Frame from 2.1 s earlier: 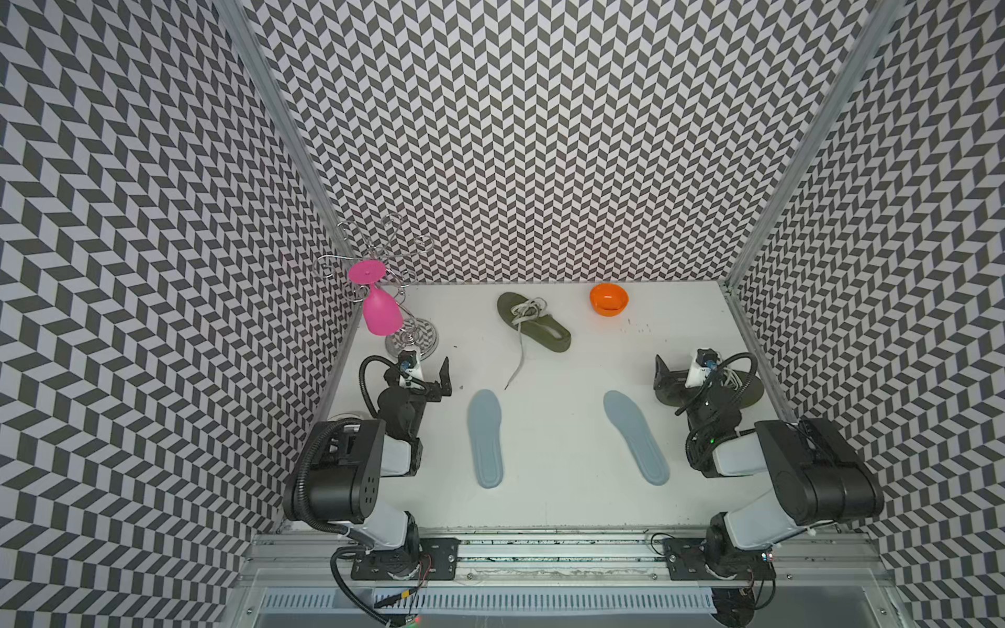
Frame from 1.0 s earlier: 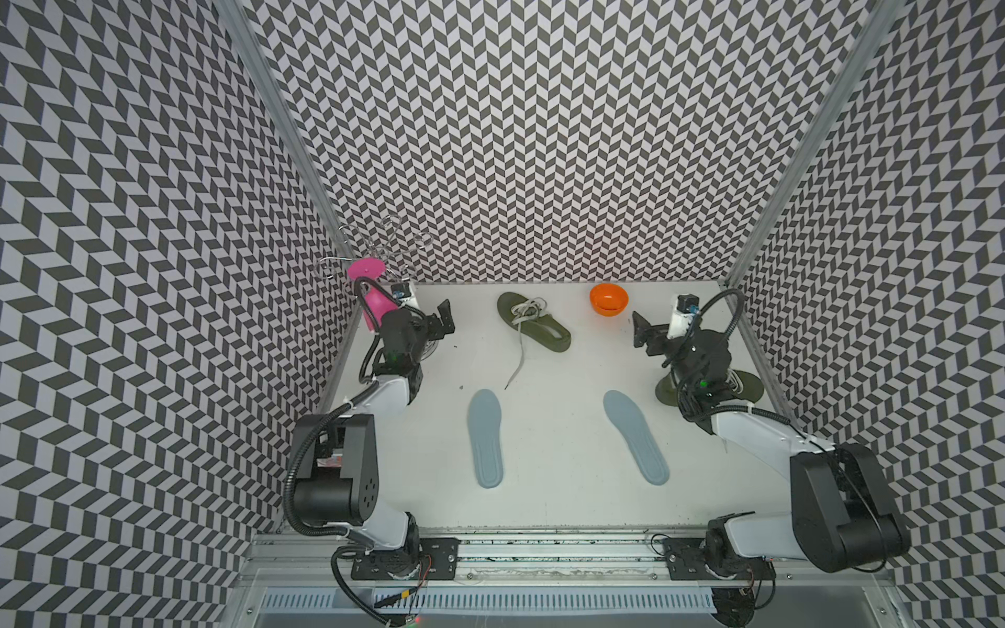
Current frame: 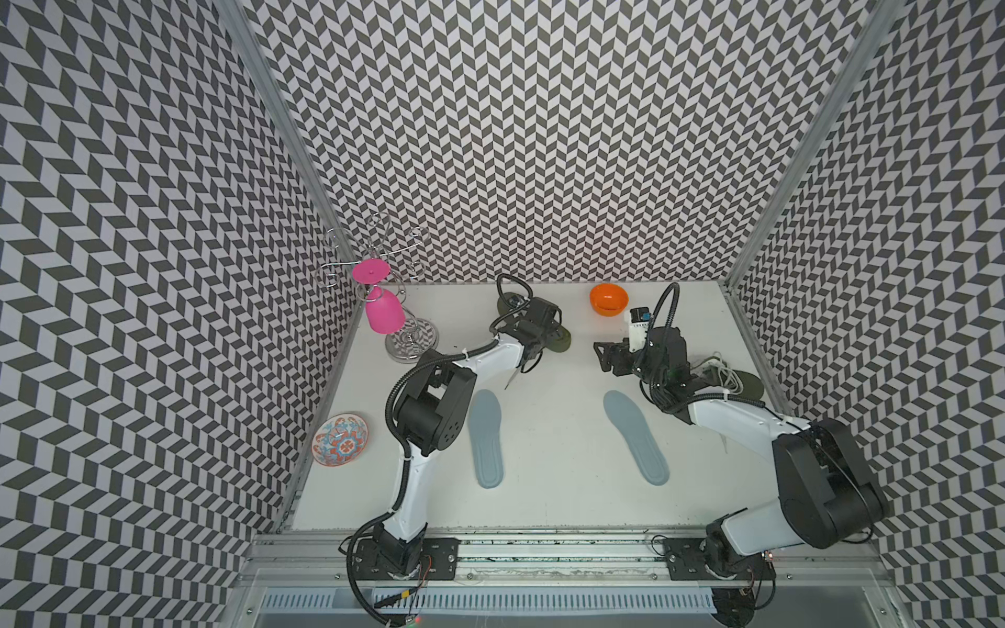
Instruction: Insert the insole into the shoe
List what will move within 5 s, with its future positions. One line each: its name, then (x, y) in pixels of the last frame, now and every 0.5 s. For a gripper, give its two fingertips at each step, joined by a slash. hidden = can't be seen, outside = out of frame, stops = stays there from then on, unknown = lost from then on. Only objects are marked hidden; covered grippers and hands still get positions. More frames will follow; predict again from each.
olive green shoe: (534, 322) (534, 322) (541, 340) (546, 355) (550, 365) (553, 369) (551, 371) stops
robot's left gripper: (530, 339)/(552, 325) (524, 335)/(543, 324) (531, 335)/(534, 334) (539, 371)/(542, 370) (544, 375)/(546, 375) (547, 379)/(548, 379) (536, 380)/(537, 380) (532, 381)/(539, 379) (532, 371)/(551, 366) (537, 378)/(538, 378) (525, 388)/(548, 385)
robot's right gripper: (594, 345)/(621, 341) (587, 351)/(609, 346) (568, 362)/(591, 356) (557, 381)/(583, 375) (549, 383)/(576, 376) (549, 376)/(575, 370) (570, 369)/(596, 365) (572, 366)/(582, 365) (564, 366)/(572, 365) (574, 364)/(577, 363) (564, 368)/(572, 365)

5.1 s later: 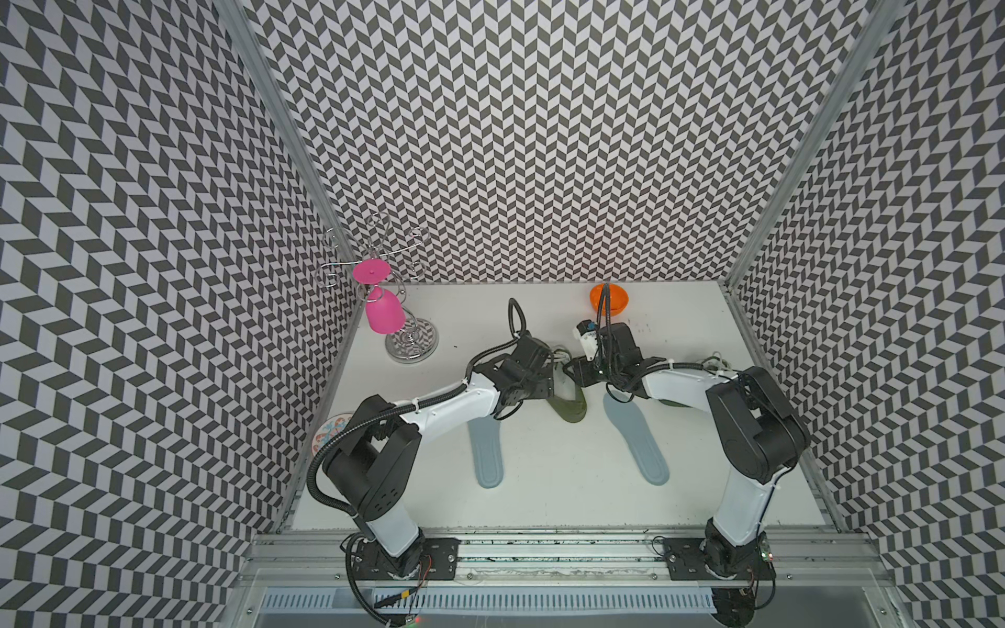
robot's left gripper: (521, 382)/(549, 381) (525, 351)/(555, 369) (532, 348)/(549, 366) (538, 353)/(539, 354) (535, 365)/(537, 366) (532, 367)/(533, 367) (530, 362)/(531, 362) (530, 368)/(531, 368) (530, 367)/(531, 367) (530, 364)/(532, 365) (526, 357)/(528, 358)
robot's right gripper: (563, 369)/(573, 366) (566, 374)/(580, 370) (567, 375)/(583, 372) (565, 387)/(591, 387) (571, 377)/(594, 378) (573, 379)/(595, 376) (590, 373)/(606, 372) (590, 389)/(599, 389) (593, 386)/(596, 386) (592, 392)/(593, 393) (569, 388)/(581, 389)

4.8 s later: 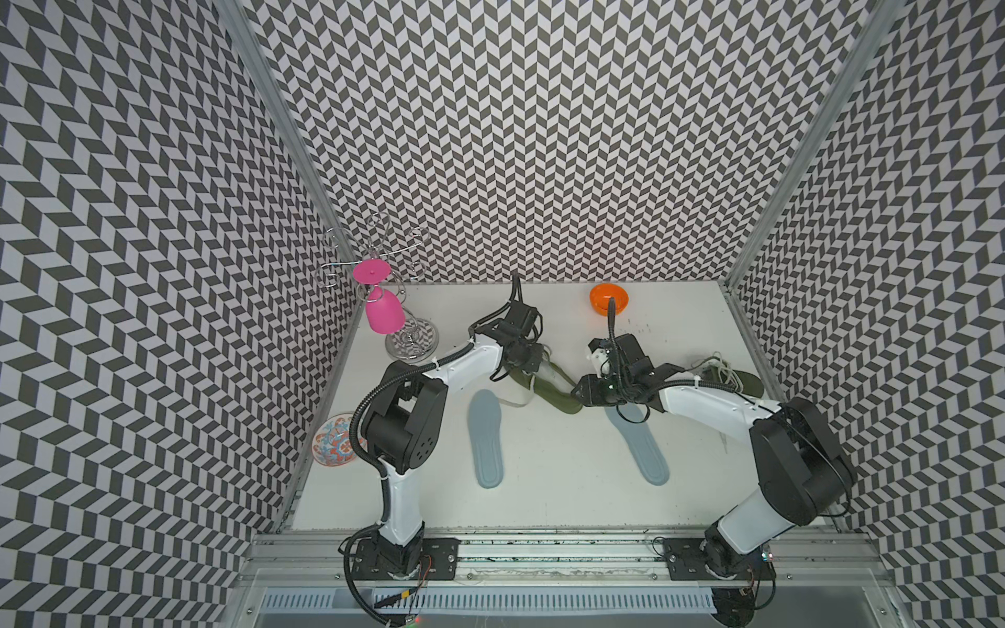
light blue insole: (485, 438) (485, 438) (485, 438) (485, 438) (485, 438) (489, 399) (504, 372) (517, 362) (525, 359) (532, 367) (536, 382)
robot's left gripper: (529, 358)/(530, 358) (516, 357)/(531, 361) (503, 343)/(529, 346) (459, 414)/(479, 408) (469, 421)/(475, 418) (469, 389)/(470, 389) (484, 342)/(484, 342) (499, 339)/(500, 339) (504, 339)/(505, 339) (492, 338)/(520, 347) (512, 329)/(529, 347)
robot's right gripper: (572, 394)/(583, 395) (568, 382)/(580, 382) (573, 376)/(586, 376) (568, 378)/(581, 377) (565, 379)/(577, 378) (550, 381)/(565, 377) (523, 369)/(536, 365) (519, 378)/(529, 377) (525, 378)/(525, 378) (549, 390)/(549, 390) (553, 408)/(554, 408)

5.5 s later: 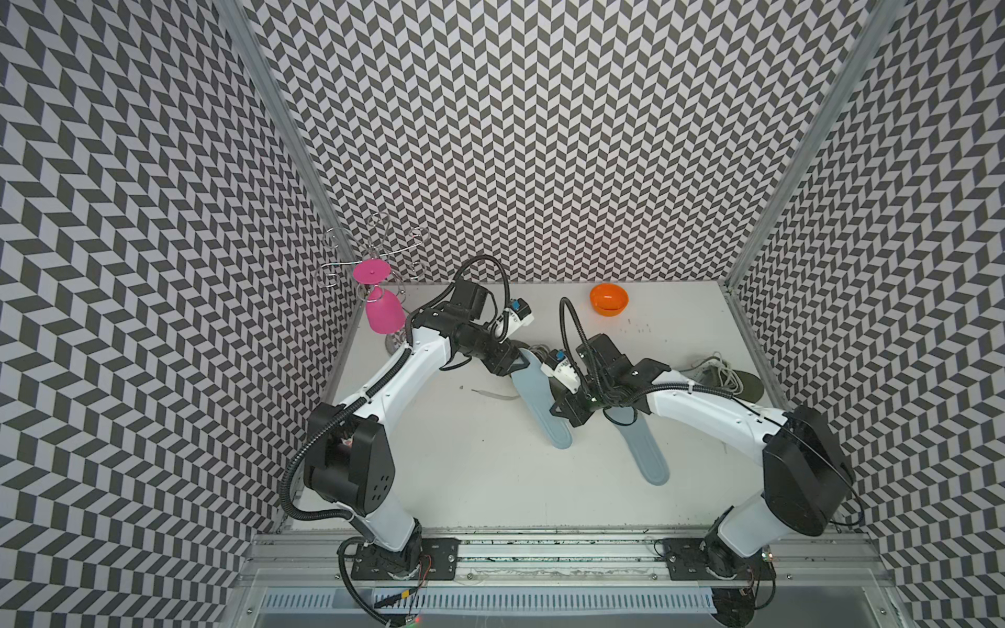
light blue insole: (540, 397) (546, 397) (552, 392) (554, 392) (551, 389) (551, 386) (551, 386) (550, 386) (551, 386) (552, 385) (570, 366)
robot's left gripper: (515, 351)/(527, 365) (526, 362)/(527, 363) (535, 370)/(536, 371) (539, 372)/(540, 373) (533, 368)/(534, 368) (535, 363)/(536, 363) (536, 368)/(537, 368) (530, 365)/(531, 366) (527, 364)/(528, 364) (516, 350)/(531, 352) (490, 332)/(510, 331)
robot's right gripper: (551, 413)/(552, 412) (555, 412)/(556, 411) (542, 407)/(561, 387) (540, 414)/(559, 388) (536, 416)/(556, 386) (534, 404)/(559, 375) (533, 396)/(558, 365) (533, 396)/(556, 366) (536, 392)/(552, 371) (537, 389)/(548, 375) (555, 363)/(565, 354)

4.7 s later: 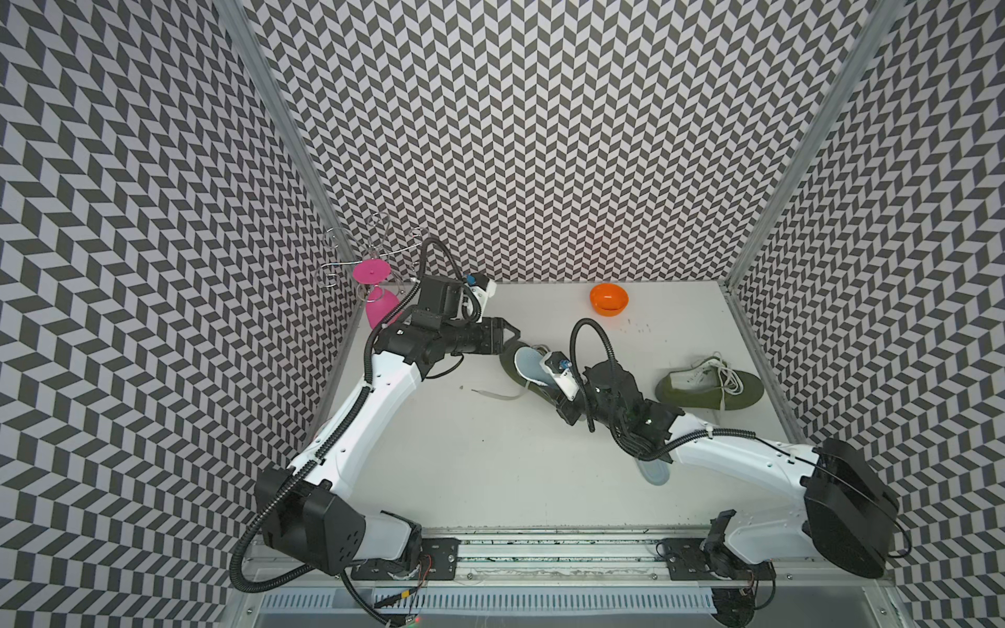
light blue insole: (553, 385) (589, 359) (602, 360) (600, 380) (600, 405) (595, 414) (586, 414) (579, 422) (574, 420) (573, 409) (571, 396)
robot's left gripper: (502, 333)/(519, 334) (511, 360)/(532, 364) (511, 356)/(532, 364) (525, 357)/(532, 360) (536, 365)/(537, 366) (534, 375)/(535, 376) (537, 361)/(538, 362) (540, 360)/(541, 361) (539, 362)/(540, 363) (542, 364)/(543, 365) (545, 371)/(545, 372)
robot's right gripper: (541, 385)/(550, 374) (579, 349)/(591, 342) (588, 358)/(599, 352) (584, 373)/(596, 367) (579, 406)/(590, 400) (579, 410)/(590, 403) (571, 414)/(582, 407) (562, 420)/(572, 415) (556, 417)/(566, 413) (558, 405)/(569, 402) (553, 390)/(563, 386)

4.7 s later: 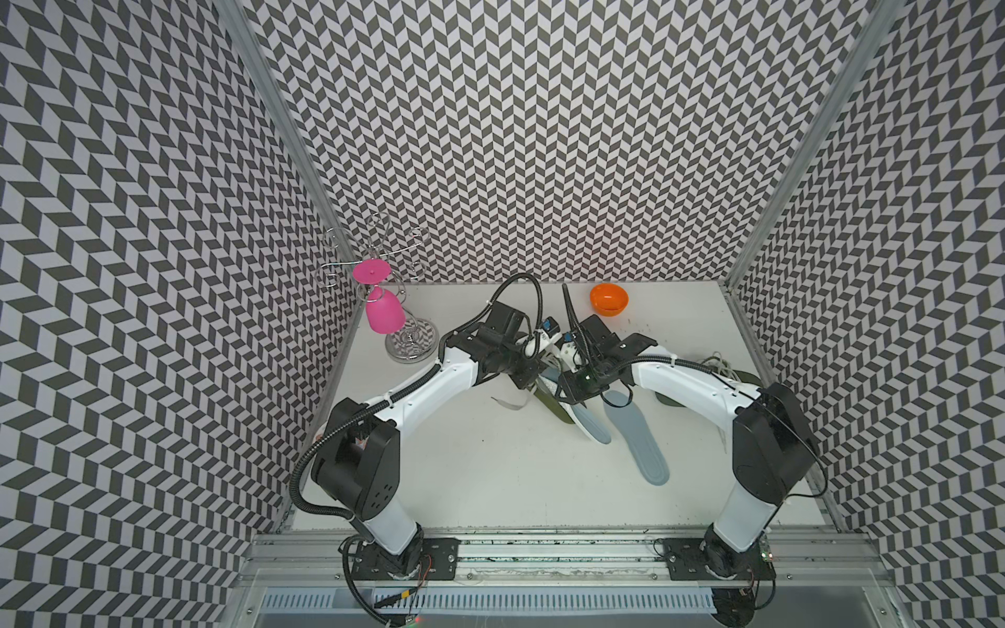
light blue insole: (573, 402) (570, 394) (569, 392) (567, 390) (567, 389) (566, 389) (563, 389) (560, 387) (560, 385) (561, 378) (558, 374)
robot's right gripper: (557, 397)/(567, 393) (550, 387)/(561, 382) (540, 389)/(560, 379) (546, 381)/(568, 374) (595, 395)/(616, 404) (585, 404)/(598, 419) (579, 403)/(586, 412) (584, 404)/(586, 405) (588, 392)/(589, 393) (591, 380)/(593, 380) (582, 376)/(584, 376)

